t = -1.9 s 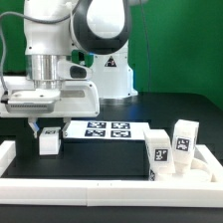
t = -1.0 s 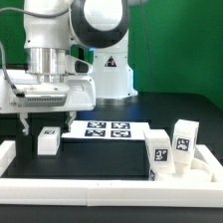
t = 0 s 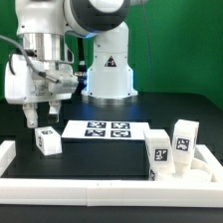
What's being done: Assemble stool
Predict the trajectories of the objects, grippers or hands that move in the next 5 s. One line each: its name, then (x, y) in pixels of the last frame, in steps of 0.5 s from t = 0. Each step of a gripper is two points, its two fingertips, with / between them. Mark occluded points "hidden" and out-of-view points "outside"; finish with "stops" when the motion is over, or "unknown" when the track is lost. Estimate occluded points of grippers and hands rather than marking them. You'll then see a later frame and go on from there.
gripper: (51, 123)/(36, 127) (45, 119)/(45, 122) (38, 120)/(62, 124) (33, 122)/(66, 125) (36, 126)/(71, 126) (52, 130)/(86, 128) (50, 131)/(83, 127) (46, 126)/(80, 124) (33, 132)/(66, 130) (31, 135)/(64, 135) (34, 143)/(58, 143)

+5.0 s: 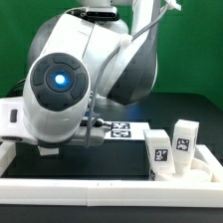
white stool leg: (48, 140) (53, 124) (59, 105) (84, 92) (103, 90) (153, 84) (180, 90) (192, 105) (203, 131) (205, 136) (207, 145)
gripper: (34, 143)/(58, 143) (42, 133)/(59, 134) (42, 113)/(62, 113) (74, 85)/(95, 86) (86, 79)/(108, 82) (163, 67)/(185, 68) (165, 75)/(187, 76) (185, 96)/(208, 96) (186, 116)/(209, 116) (195, 123)/(218, 123) (195, 134)/(218, 135)

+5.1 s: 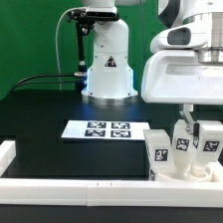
white stool leg: (207, 147) (207, 148) (207, 150) (206, 153) (206, 155) (207, 155) (206, 155) (204, 155) (201, 154) (197, 153) (199, 153)
gripper: (197, 135)/(219, 135) (201, 135)/outside (198, 136)/(220, 137) (195, 140)/(218, 141) (199, 144)/(221, 144) (198, 144)/(220, 144) (182, 144)/outside (188, 146)/outside (198, 146)/(220, 148) (191, 145)/(211, 149) (193, 143)/(208, 149)

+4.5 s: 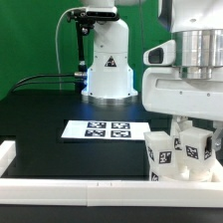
gripper: (191, 145)/(211, 149) (193, 143)/(208, 149) (203, 143)/(204, 150) (206, 141)/(206, 151) (206, 121)/outside (194, 121)/outside (189, 119)/outside (197, 124)/outside (196, 130)/(220, 121) (188, 144)/(206, 132) (189, 140)/(203, 136)

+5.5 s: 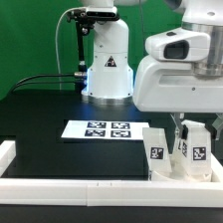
white stool leg: (197, 153) (198, 154) (199, 154) (202, 155) (204, 155) (205, 156) stops
gripper: (187, 138)/(208, 138) (185, 137)/(208, 140) (193, 136)/(208, 142) (198, 135)/(206, 144) (211, 136)/(207, 144) (212, 126)/(220, 139) (204, 124)/outside (201, 131)/outside (199, 133)/outside (202, 138)/outside (203, 144)/outside

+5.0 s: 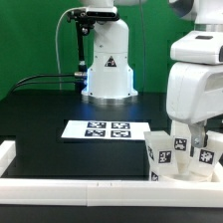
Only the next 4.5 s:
white stool leg: (207, 156) (206, 157) (206, 157) (203, 157) (200, 157) (199, 157) (199, 156) (198, 156) (200, 156) (201, 156)
gripper: (203, 144)/outside (204, 145)/(221, 138) (198, 144)/(215, 141) (194, 141)/(217, 143) (193, 139)/(212, 144) (197, 139)/(208, 145) (206, 140)/(201, 146) (207, 134)/(204, 147) (201, 121)/(219, 131) (194, 123)/outside

